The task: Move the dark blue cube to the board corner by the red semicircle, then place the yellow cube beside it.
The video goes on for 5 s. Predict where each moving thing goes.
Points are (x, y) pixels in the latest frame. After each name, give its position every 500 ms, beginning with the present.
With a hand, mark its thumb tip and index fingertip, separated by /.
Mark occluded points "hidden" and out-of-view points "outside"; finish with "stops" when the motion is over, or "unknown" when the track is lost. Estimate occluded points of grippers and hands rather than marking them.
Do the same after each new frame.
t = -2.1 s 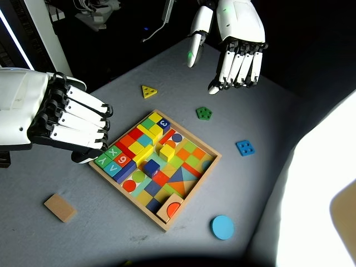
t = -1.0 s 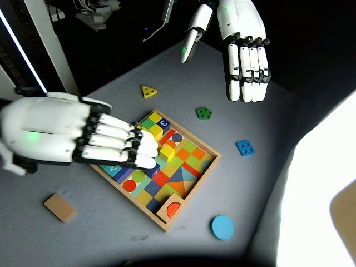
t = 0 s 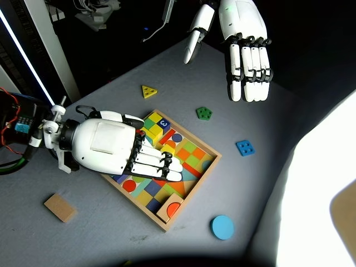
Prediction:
left white robot hand: (144, 123)/(156, 155) (141, 130)/(151, 161) (140, 132)/(150, 164) (141, 154)/(150, 188) (144, 165)/(152, 200) (147, 152)/(156, 187) (152, 119)/(164, 150) (154, 109)/(167, 139) (154, 115)/(166, 144) (153, 122)/(166, 150) (154, 129)/(166, 157)

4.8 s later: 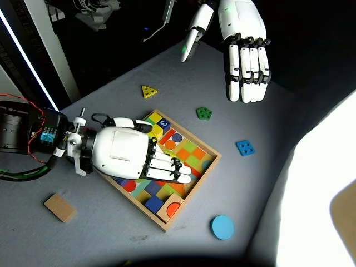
yellow cube: (167, 158) (170, 160) (169, 160) hidden hidden hidden hidden hidden (164, 194) stops
left white robot hand: (152, 127)/(165, 156) (156, 131)/(167, 160) (156, 128)/(168, 157) (151, 134)/(163, 164) (146, 141)/(159, 172) (145, 147)/(158, 177) (144, 150)/(158, 179) (147, 155)/(161, 186) (146, 155)/(160, 188) (122, 131)/(138, 172) (95, 120)/(105, 165)
right white robot hand: (182, 62)/(234, 101) (182, 62)/(234, 101) (182, 62)/(234, 101) (183, 62)/(234, 101) (183, 62)/(235, 101) (183, 62)/(234, 101) (183, 61)/(234, 100) (183, 62)/(234, 101) (183, 62)/(235, 101) (183, 62)/(234, 101) (184, 63)/(217, 97)

